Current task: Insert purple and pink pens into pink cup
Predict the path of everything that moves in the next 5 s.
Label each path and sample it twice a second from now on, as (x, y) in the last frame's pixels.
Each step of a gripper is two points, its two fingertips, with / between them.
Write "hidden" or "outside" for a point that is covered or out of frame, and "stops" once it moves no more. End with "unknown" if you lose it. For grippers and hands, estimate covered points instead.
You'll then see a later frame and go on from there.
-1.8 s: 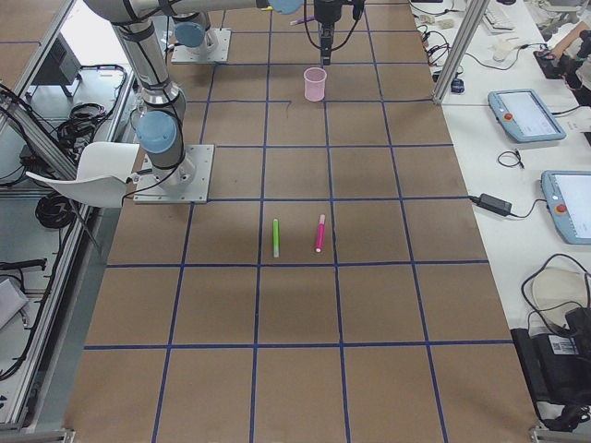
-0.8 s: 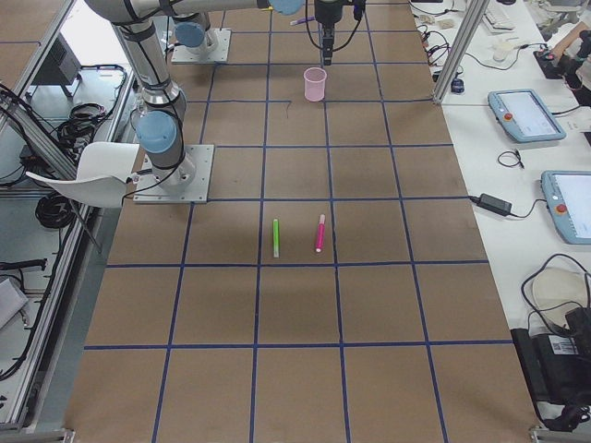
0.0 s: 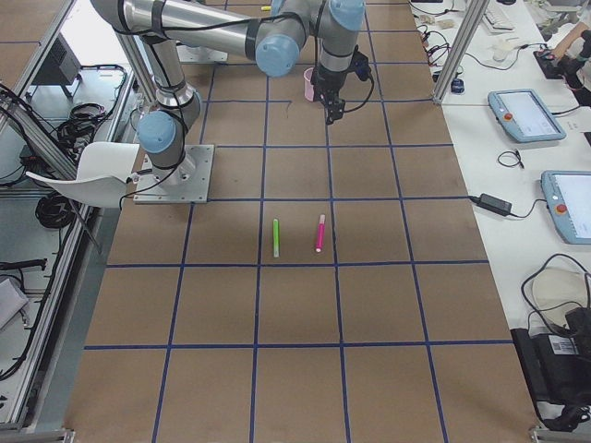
pink pen: (320, 233) (320, 233) (320, 233) (320, 233) hidden hidden hidden hidden (343, 176) (336, 140) (328, 91)
robot's left gripper: outside outside outside outside/(322, 3) (311, 2)/(319, 11) (309, 8)/(317, 17) (309, 12)/(316, 20) (310, 16)/(314, 21) (310, 17)/(314, 21) (311, 19)/(313, 21) (315, 14)/(317, 15)
robot's right gripper: (317, 99)/(329, 121) (303, 163)/(325, 181) (303, 208)/(329, 219) (312, 226)/(339, 231) (309, 234)/(333, 238) (312, 236)/(329, 238) (318, 237)/(324, 237) (323, 228)/(328, 229) (342, 175)/(348, 176) (340, 116)/(345, 117) (328, 79)/(333, 79)

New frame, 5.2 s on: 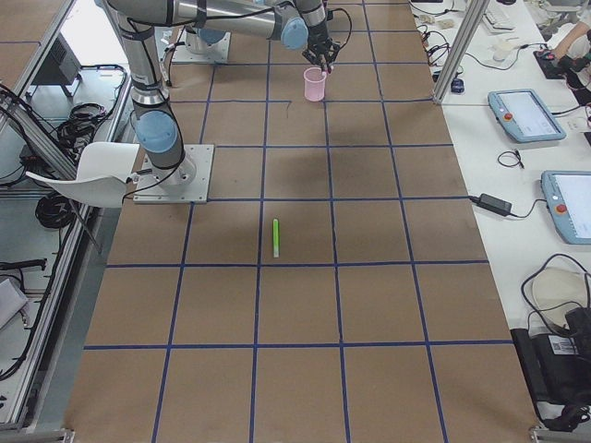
pink pen: (324, 68) (319, 69) (316, 73) (316, 77) (315, 81) stops
purple pen: hidden (319, 4) hidden hidden hidden hidden hidden (333, 49) (329, 54) (326, 59) (323, 64)
robot's left gripper: (322, 5)/(323, 7) outside outside outside/(334, 0) outside (349, 4)/(350, 6) (356, 16)/(357, 18) (349, 37)/(351, 39) (341, 47)/(343, 49) (337, 51)/(338, 53) (334, 55)/(335, 57)
robot's right gripper: (324, 72)/(329, 71) (318, 69)/(322, 68) (314, 72)/(318, 71) (312, 76)/(317, 75) (309, 72)/(327, 67) (329, 55)/(353, 50) (332, 54)/(358, 53) (327, 49)/(347, 57) (326, 44)/(335, 59) (318, 43)/(318, 60) (318, 42)/(317, 59)

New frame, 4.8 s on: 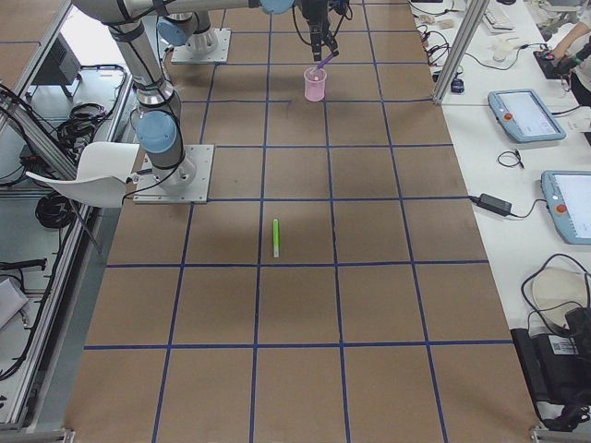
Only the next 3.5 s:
purple pen: (323, 63) (323, 67) (322, 72) (319, 77) stops
robot's left gripper: (335, 53)/(336, 55) (333, 57)/(334, 59) (330, 57)/(335, 62) (331, 48)/(339, 58) (339, 25)/(344, 35) outside/(332, 8) outside outside

